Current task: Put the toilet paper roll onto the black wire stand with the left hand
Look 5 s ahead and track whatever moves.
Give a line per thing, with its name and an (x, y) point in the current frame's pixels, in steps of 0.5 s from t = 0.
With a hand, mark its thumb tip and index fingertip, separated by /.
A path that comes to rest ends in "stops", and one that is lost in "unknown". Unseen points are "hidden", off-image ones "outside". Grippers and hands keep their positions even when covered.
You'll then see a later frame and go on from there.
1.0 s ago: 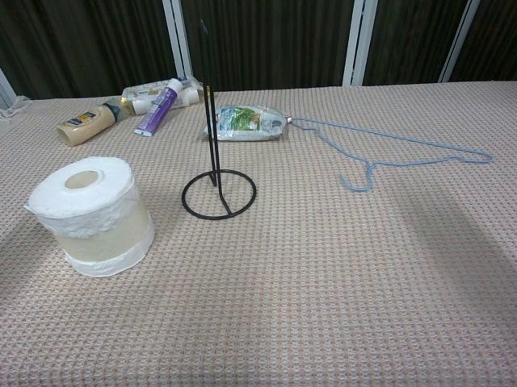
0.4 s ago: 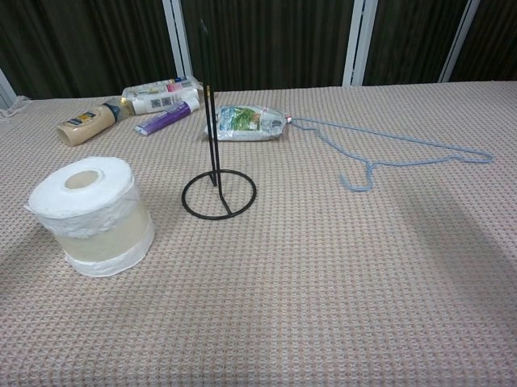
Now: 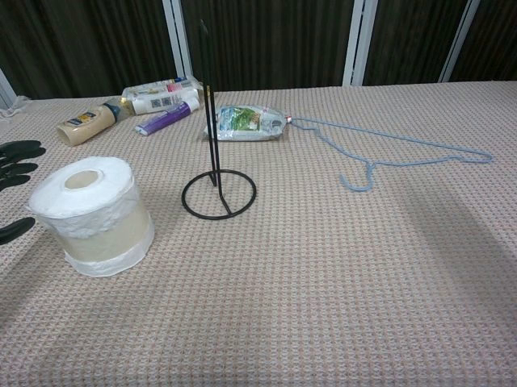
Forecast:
white toilet paper roll: (94, 216) (95, 215) (110, 211) (110, 202) (77, 147) (0, 0) (101, 0) (160, 0) (188, 0) (204, 8) (207, 27)
black five-fingered robot hand: (33, 221)/(40, 143) (72, 227)/(78, 156) (100, 218)/(103, 151) (104, 199)/(109, 146) (82, 173)/(86, 119) outside outside outside outside (201, 0)/(186, 0) (203, 0)/(188, 0)

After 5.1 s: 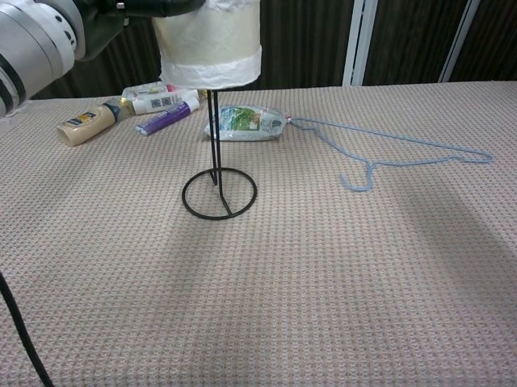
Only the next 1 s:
white toilet paper roll: (208, 31) (204, 32) (215, 113)
black five-fingered robot hand: (204, 0)/(188, 0) (202, 2)/(186, 0) (202, 17)/(178, 0)

